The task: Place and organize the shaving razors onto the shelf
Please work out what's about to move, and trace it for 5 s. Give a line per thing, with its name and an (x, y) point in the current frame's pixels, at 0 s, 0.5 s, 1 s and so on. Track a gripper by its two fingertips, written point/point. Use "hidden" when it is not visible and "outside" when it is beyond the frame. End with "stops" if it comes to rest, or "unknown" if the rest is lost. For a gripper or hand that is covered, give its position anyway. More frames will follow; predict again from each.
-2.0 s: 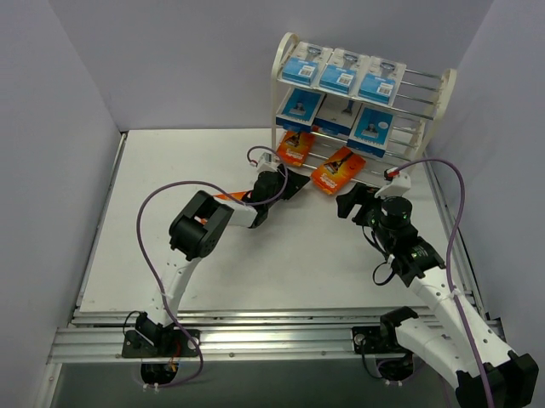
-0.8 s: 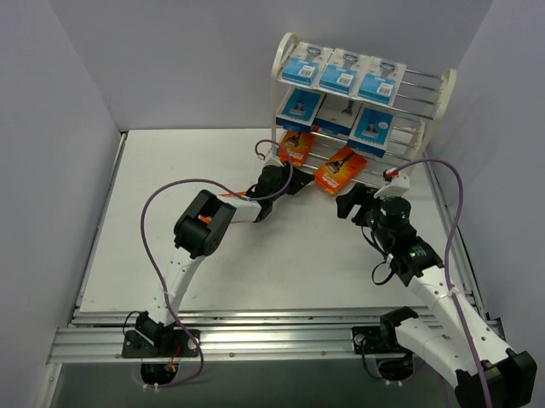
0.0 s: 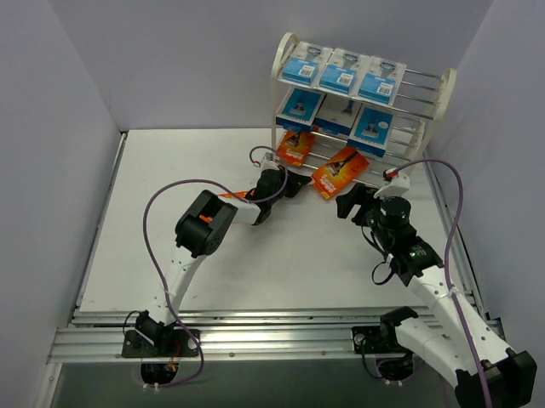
orange razor box: (340, 173) (334, 165) (329, 162) (325, 157) stops
robot's left gripper: (310, 178)/(310, 178) (308, 173)/(308, 173) (305, 170)/(305, 170) (304, 165)/(304, 165) (305, 166)/(305, 166) (304, 167)/(304, 167) (304, 167)/(304, 167) (304, 168)/(304, 167) (303, 169)/(305, 163) (302, 173)/(305, 164) (293, 181)/(297, 171)

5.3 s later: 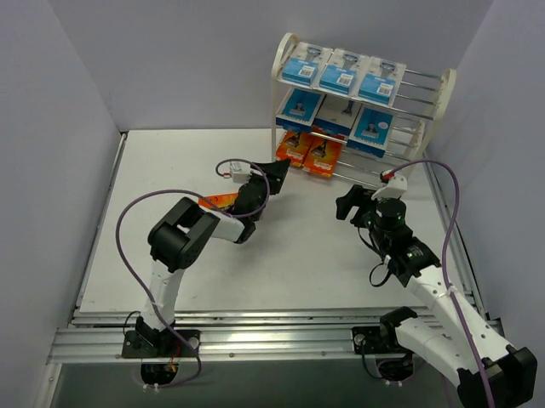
robot's left gripper: (286, 168)/(289, 158) (243, 182)/(249, 172) (201, 221)/(213, 207) (192, 232)/(203, 216) (197, 228)/(208, 212) (199, 225)/(209, 209) (200, 210)/(208, 194) (206, 203)/(212, 189) (212, 186)/(218, 173) (222, 183)/(229, 171) (201, 167)/(210, 156)
robot's right gripper: (339, 199)/(361, 203) (323, 207)/(340, 207) (274, 212)/(288, 211) (256, 209)/(267, 209) (254, 209)/(263, 209) (257, 206)/(264, 206) (257, 206)/(262, 206) (257, 208)/(261, 208) (245, 221)/(252, 219) (249, 209)/(263, 204) (262, 207)/(276, 203)

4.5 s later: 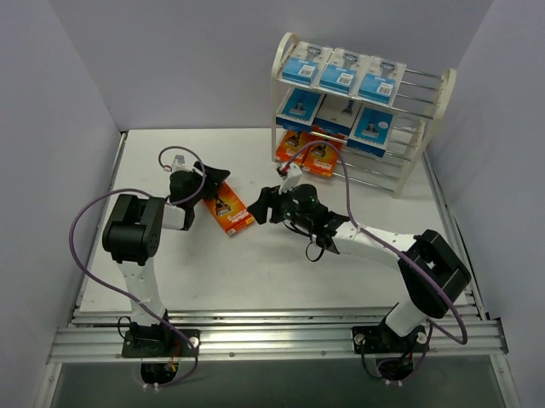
orange razor box: (227, 207) (227, 207) (227, 207) (227, 207) (230, 207) (233, 209) (235, 209) stops
robot's left gripper: (222, 182)/(229, 171) (199, 168)/(208, 156) (192, 198)/(204, 185) (197, 194)/(208, 182) (219, 182)/(230, 172) (237, 184)/(248, 176) (195, 159)/(209, 145) (193, 224)/(205, 206) (201, 240)/(211, 223) (209, 231)/(215, 221) (215, 223)/(215, 223)
robot's right gripper: (250, 208)/(264, 203) (262, 207)/(276, 203) (260, 206)/(274, 202) (257, 210)/(271, 205) (244, 220)/(257, 214) (245, 236)/(258, 229) (257, 226)/(273, 219) (289, 210)/(304, 207) (296, 214)/(311, 211) (303, 211)/(319, 209) (313, 208)/(329, 207)

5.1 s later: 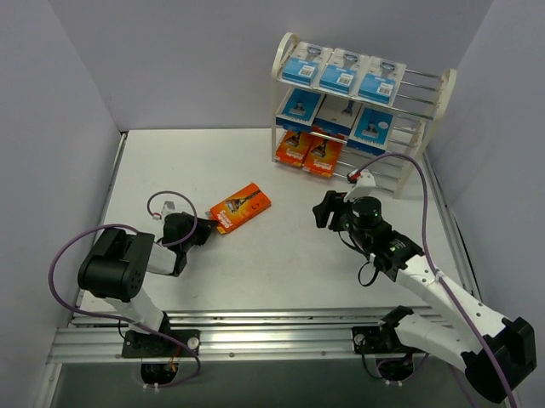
orange razor box: (239, 208) (273, 210) (307, 212) (309, 214) (311, 216) (311, 216) (312, 216) (313, 216) (317, 217) (329, 216) (336, 200)
robot's left gripper: (217, 222)/(217, 222) (255, 220)/(255, 220) (286, 218)/(286, 218) (279, 228)/(285, 223) (273, 211)/(277, 208) (278, 220)/(283, 217) (280, 219)/(284, 217) (283, 220)/(286, 218) (287, 217)/(287, 217) (305, 214)/(305, 214) (312, 196)/(312, 196)
robot's right gripper: (315, 208)/(331, 207) (322, 205)/(339, 205) (329, 205)/(346, 205) (335, 204)/(353, 204) (336, 204)/(355, 204) (340, 205)/(358, 206) (341, 205)/(359, 206) (343, 205)/(362, 206) (343, 205)/(362, 206) (344, 202)/(363, 204) (347, 200)/(366, 201)

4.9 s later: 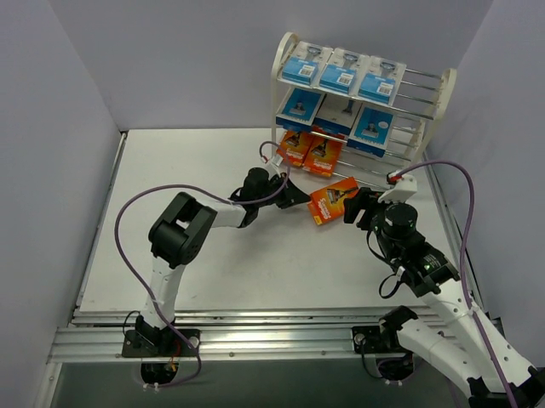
orange razor box: (335, 201) (343, 196) (350, 187) (353, 180) (358, 174) (359, 173) (359, 172) (359, 172) (359, 171) (356, 168) (354, 166)
robot's left gripper: (311, 198)/(311, 198) (319, 193)/(319, 193) (326, 192)/(326, 192) (330, 186)/(330, 186) (338, 183)/(338, 183) (338, 184)/(338, 184) (340, 184)/(340, 184) (340, 186)/(340, 186) (340, 184)/(340, 184) (339, 181)/(339, 181) (337, 179)/(337, 179)

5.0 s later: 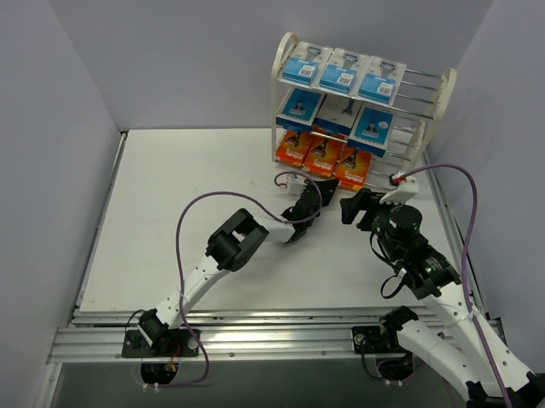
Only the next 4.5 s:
robot's left gripper: (337, 179)/(337, 179) (336, 176)/(336, 176) (334, 179)/(336, 174) (334, 181)/(337, 174) (331, 184)/(337, 175) (323, 183)/(333, 176) (252, 169)/(274, 166) (193, 201)/(222, 199) (183, 201)/(213, 199) (181, 201)/(210, 198)
robot's right gripper: (343, 200)/(364, 201) (343, 200)/(364, 202) (343, 200)/(364, 202) (343, 200)/(364, 202) (343, 200)/(365, 202) (341, 200)/(365, 203) (336, 194)/(366, 197) (329, 186)/(360, 189) (339, 181)/(370, 186) (336, 184)/(367, 189)

